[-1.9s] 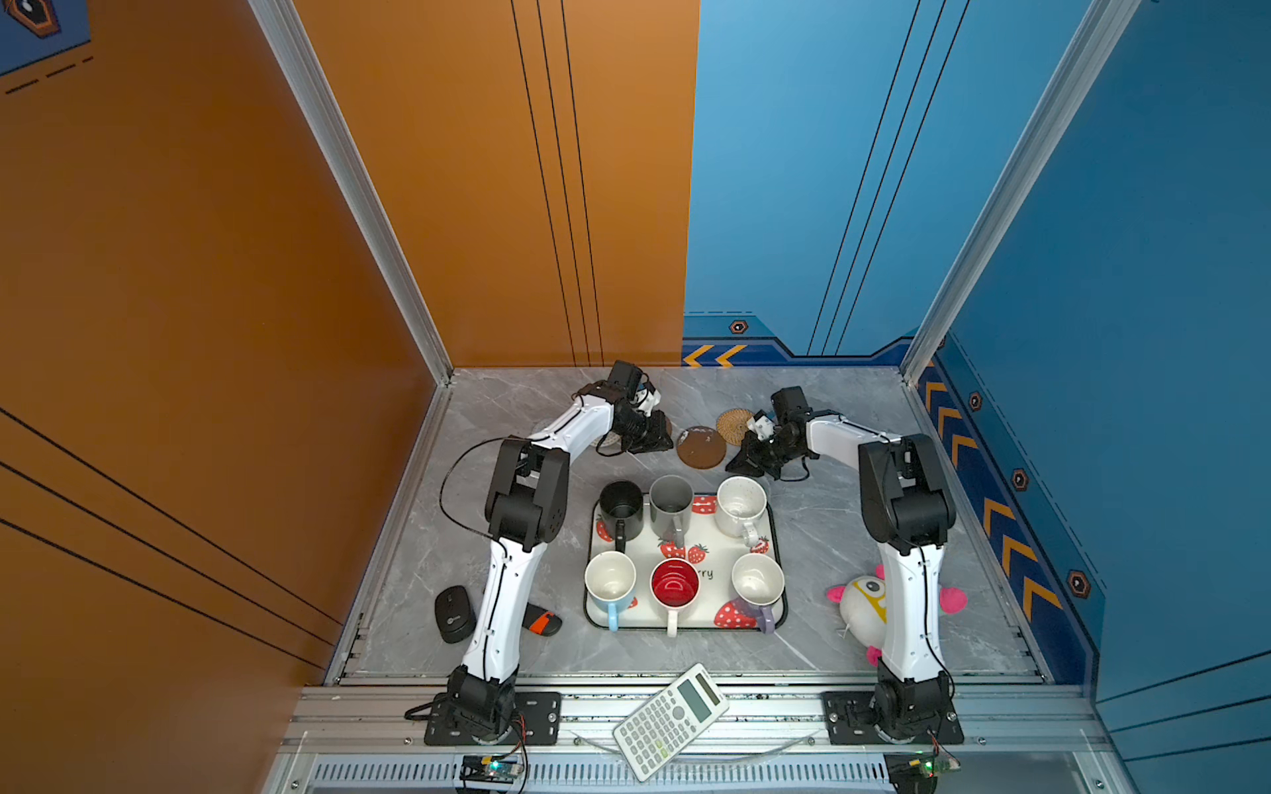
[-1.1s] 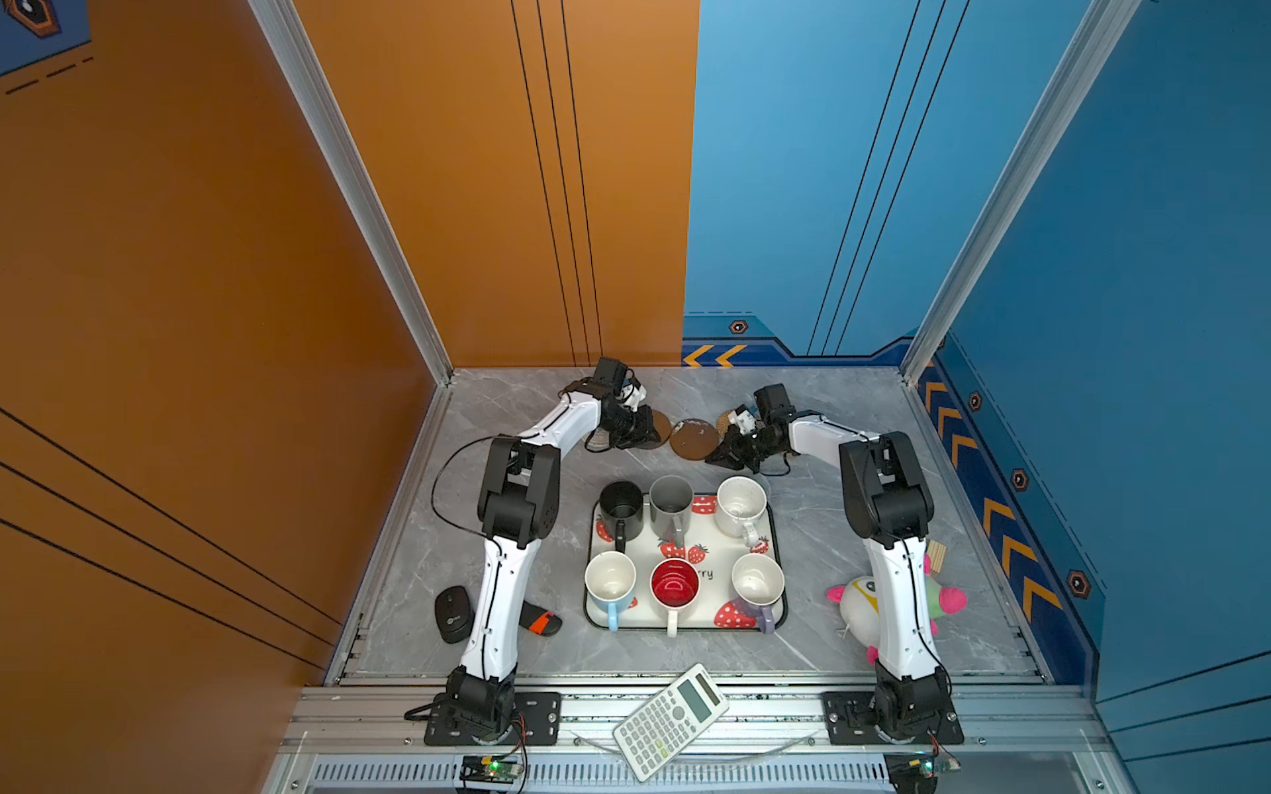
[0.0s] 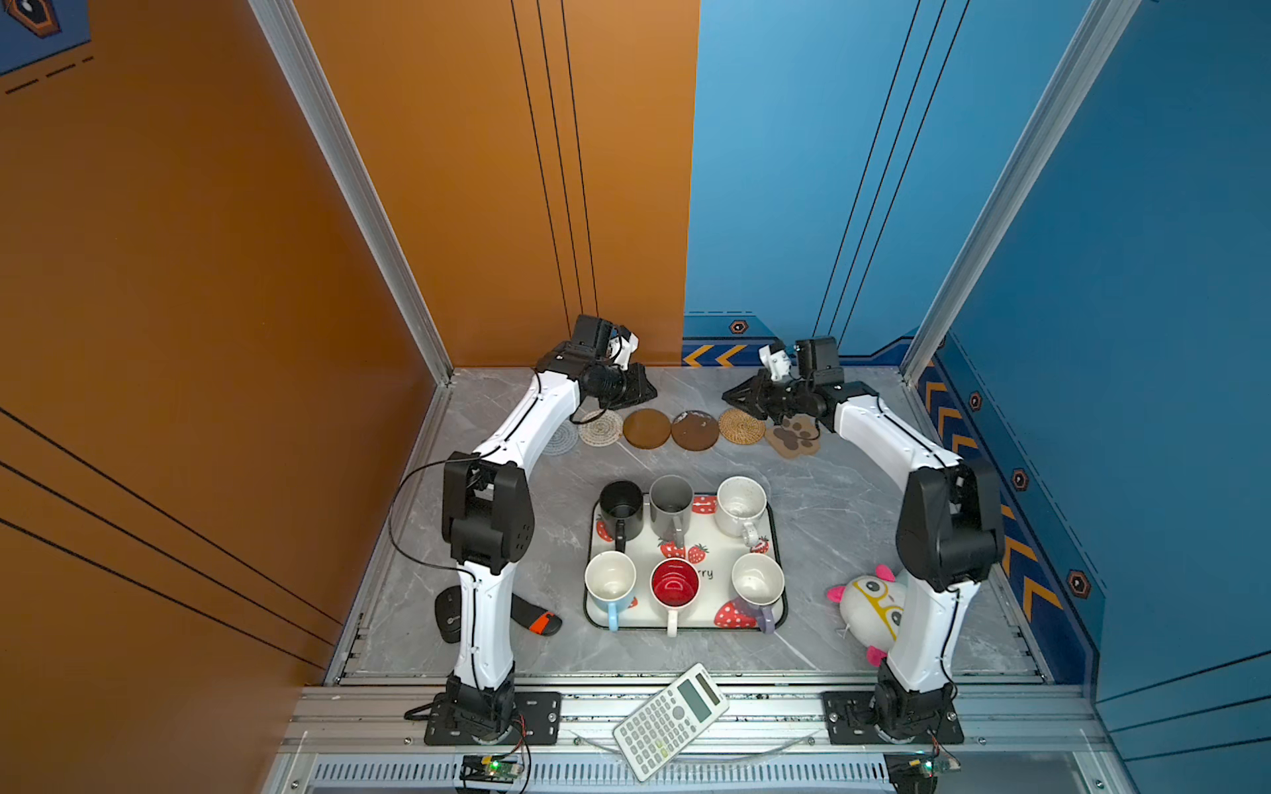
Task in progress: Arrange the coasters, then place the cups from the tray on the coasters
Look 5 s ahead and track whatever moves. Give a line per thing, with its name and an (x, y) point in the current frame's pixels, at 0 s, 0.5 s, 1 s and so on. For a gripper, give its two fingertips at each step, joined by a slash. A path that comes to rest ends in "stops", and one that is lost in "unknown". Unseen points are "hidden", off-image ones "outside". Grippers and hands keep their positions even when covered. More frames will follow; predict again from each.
robot's left gripper: (653, 395)/(658, 393) (647, 409)/(652, 408) (560, 437)/(563, 436) (558, 470)/(559, 470) (549, 459)/(550, 459) (555, 453)/(556, 452) (580, 426)/(581, 426) (620, 400)/(632, 400) (644, 452)/(675, 461) (638, 447)/(676, 461) (634, 443)/(673, 457)
robot's right gripper: (726, 396)/(729, 399) (763, 431)/(772, 433) (795, 440)/(800, 440) (794, 440)/(799, 441) (797, 439)/(802, 440) (795, 439)/(800, 440) (785, 442)/(794, 444) (769, 472)/(786, 473) (768, 492)/(800, 492) (771, 507)/(811, 506) (788, 473)/(802, 476)

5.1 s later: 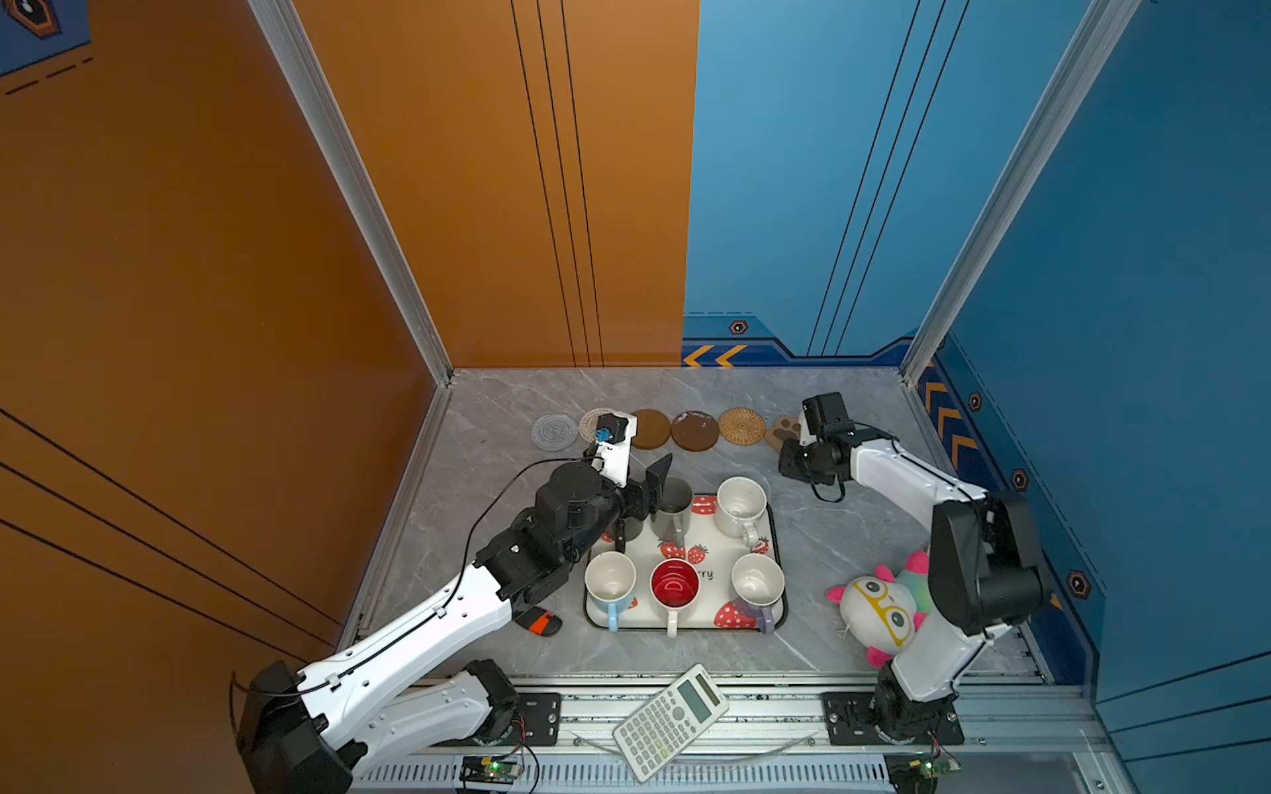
robot's right gripper: (782, 465)/(791, 468) (771, 453)/(781, 455) (772, 455)/(781, 457) (776, 452)/(785, 455) (772, 445)/(781, 448) (784, 399)/(794, 402) (766, 426)/(795, 426) (753, 500)/(795, 493) (747, 537)/(785, 530) (743, 543)/(775, 539) (737, 532)/(767, 529)

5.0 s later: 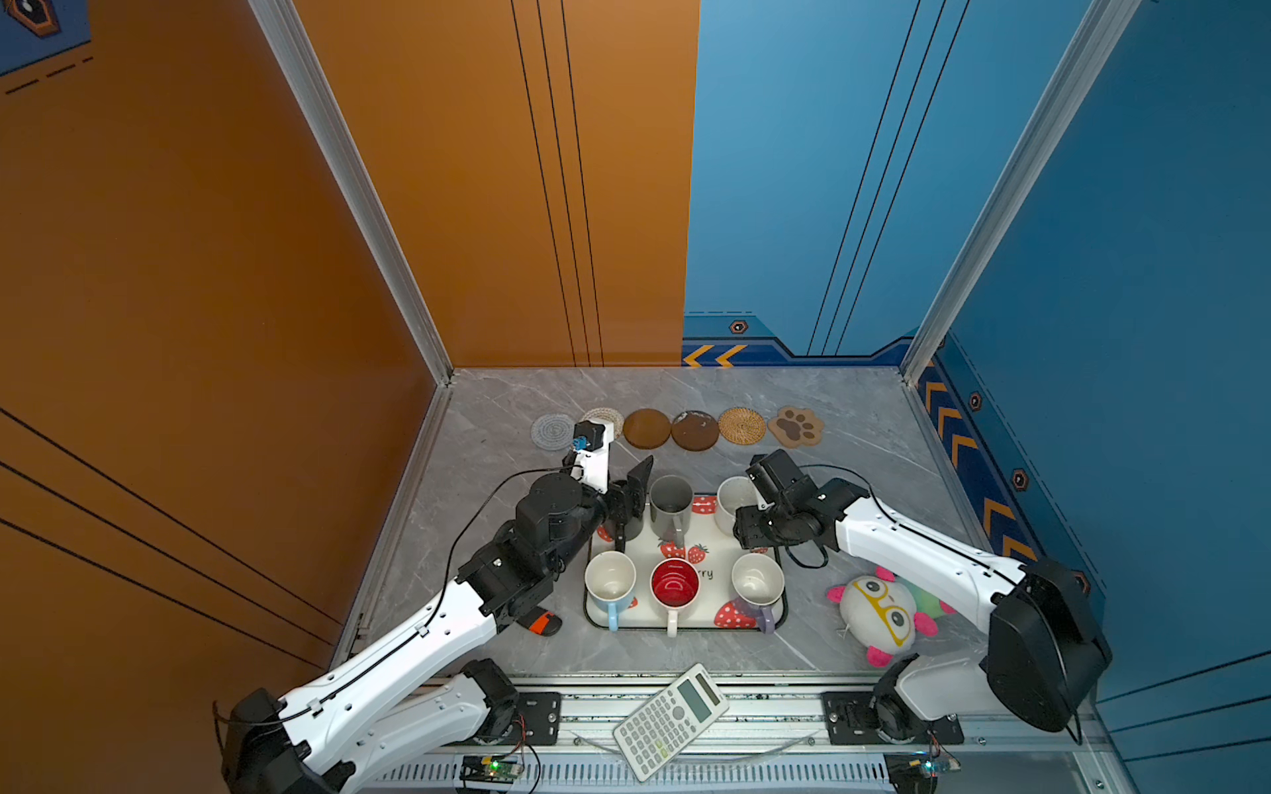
white mug: (741, 508) (741, 508) (741, 508) (742, 507) (744, 505) (745, 502) (757, 476) (784, 425) (804, 406) stops
robot's left gripper: (610, 447)/(651, 459) (610, 447)/(650, 459) (609, 446)/(650, 459) (610, 447)/(651, 459) (610, 447)/(651, 460) (609, 447)/(650, 460) (605, 449)/(646, 461) (602, 449)/(643, 461) (589, 447)/(631, 457) stops
robot's right gripper: (737, 532)/(767, 529) (735, 527)/(759, 525) (737, 529)/(758, 527) (738, 531)/(756, 530) (744, 532)/(753, 531) (751, 532)/(759, 531) (755, 510)/(762, 508) (784, 453)/(792, 453) (801, 426)/(808, 426) stops

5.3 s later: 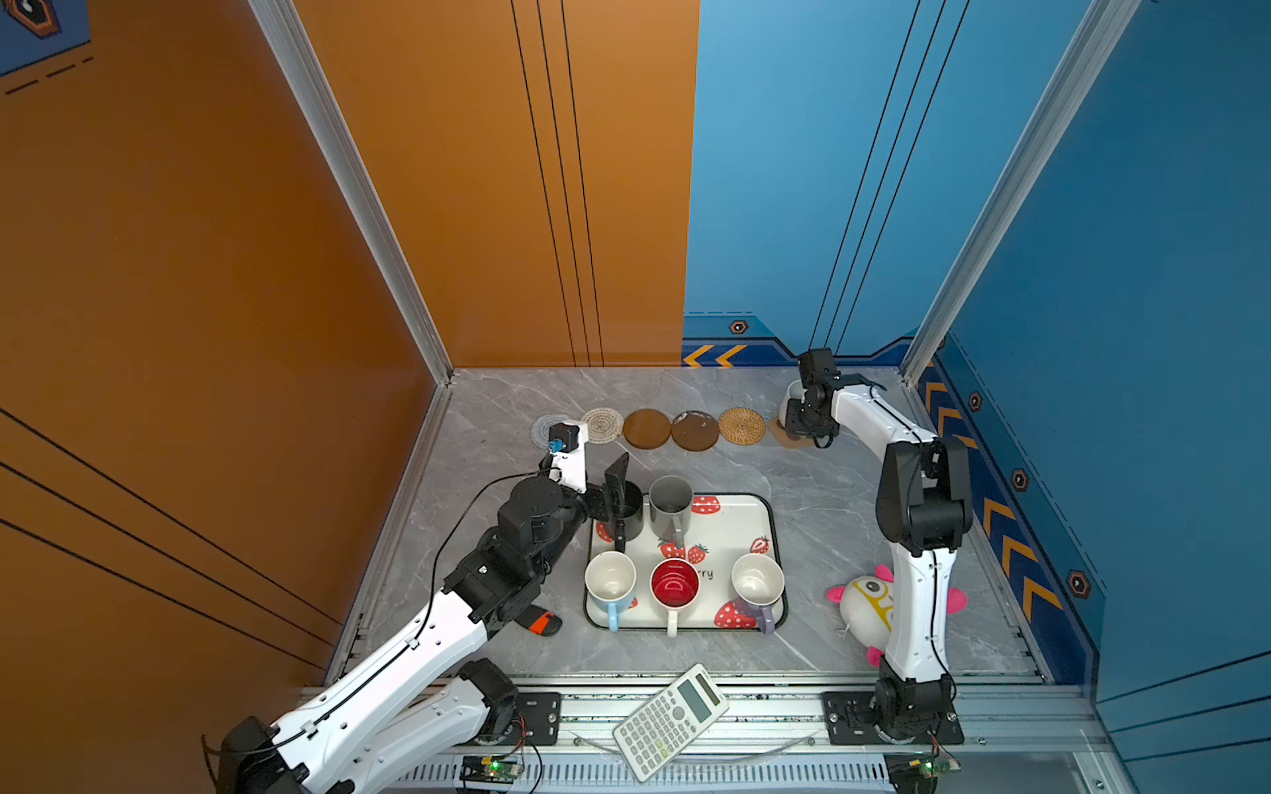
robot's left gripper: (585, 447)/(627, 456) (585, 447)/(627, 456) (584, 447)/(626, 456) (580, 447)/(622, 456) (577, 456)/(618, 465) (568, 466)/(610, 473) (573, 489)/(613, 495) (585, 498)/(622, 504) (594, 508)/(630, 516) (600, 518)/(635, 527) (604, 523)/(635, 530)
robot's right gripper: (799, 427)/(806, 428) (799, 427)/(806, 428) (798, 429)/(805, 429) (790, 427)/(815, 429) (797, 439)/(830, 443) (754, 414)/(797, 418) (741, 446)/(783, 449) (750, 441)/(791, 447) (747, 439)/(787, 445) stops

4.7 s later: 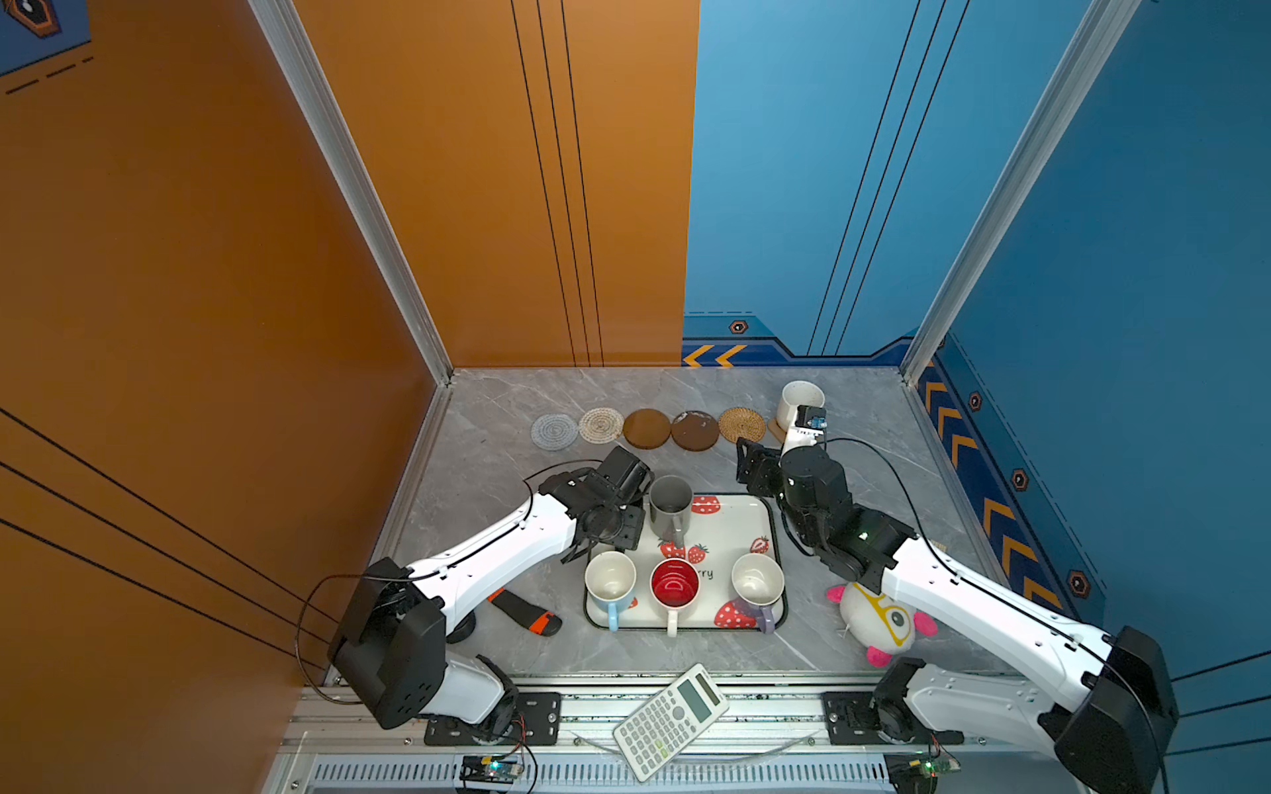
black mug: (622, 510) (622, 510) (622, 510) (622, 510) (622, 510) (620, 506) (610, 495) (595, 476) (581, 445) (566, 415) (554, 409)
robot's left gripper: (601, 523)/(634, 532) (601, 527)/(631, 533) (605, 531)/(630, 536) (610, 535)/(625, 538) (612, 534)/(620, 535) (611, 531)/(619, 532) (608, 521)/(616, 522) (587, 505)/(595, 505) (580, 468)/(588, 467) (563, 438)/(571, 437) (553, 438)/(560, 436)
robot's right gripper: (741, 441)/(781, 447) (740, 442)/(779, 448) (739, 442)/(779, 448) (738, 443)/(778, 449) (737, 443)/(777, 449) (736, 444)/(776, 449) (736, 444)/(775, 449) (741, 442)/(780, 448) (753, 442)/(791, 450) (769, 445)/(807, 455) (777, 446)/(814, 457)

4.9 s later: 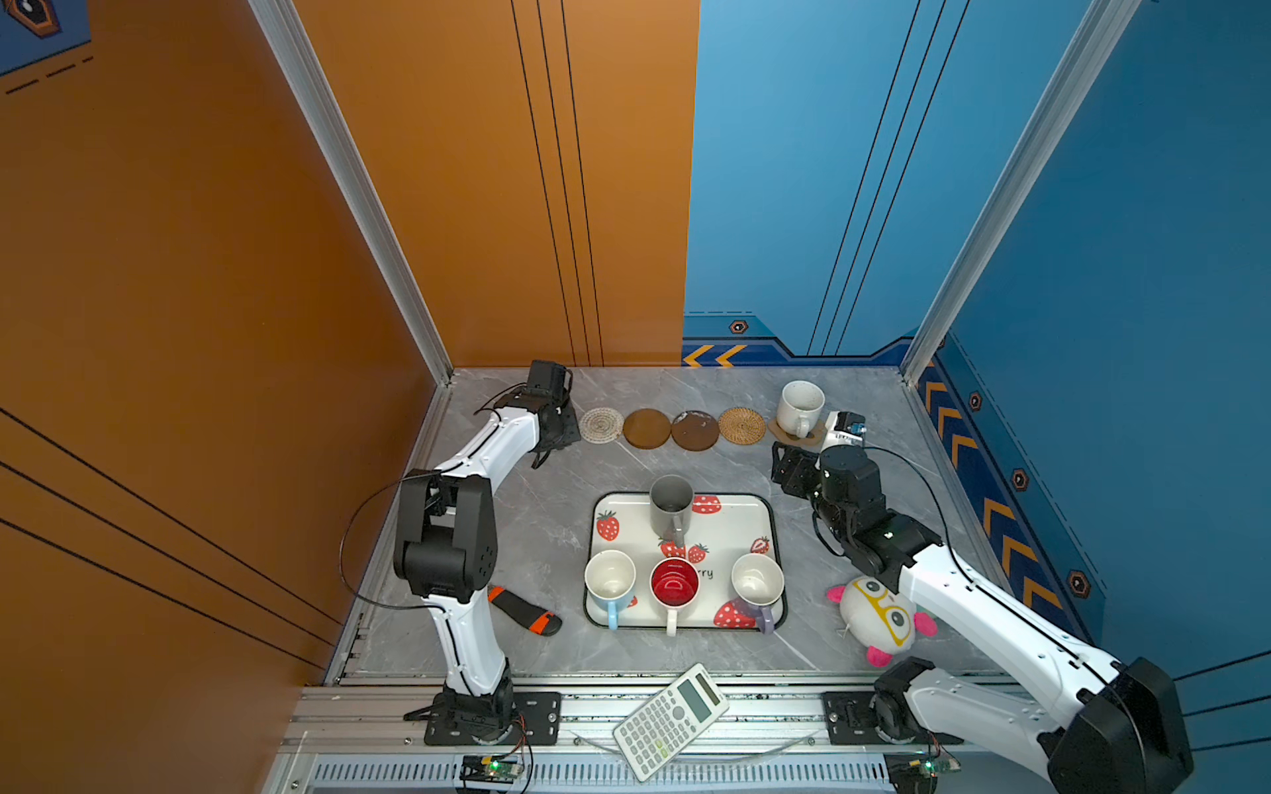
robot's left gripper: (556, 437)/(563, 435) (548, 427)/(555, 425) (551, 434)/(558, 432) (553, 436)/(559, 434) (553, 436)/(560, 434) (550, 435)/(562, 432) (544, 431)/(567, 426) (545, 413)/(572, 408) (601, 425)/(634, 428) (604, 445)/(640, 450) (581, 449)/(619, 449)
robot's right gripper: (777, 446)/(814, 457) (781, 446)/(818, 457) (780, 446)/(817, 458) (777, 448)/(814, 459) (778, 448)/(814, 459) (778, 448)/(814, 459) (780, 448)/(816, 460) (781, 447)/(817, 459) (742, 449)/(779, 455) (689, 467)/(728, 461) (676, 493)/(714, 483)

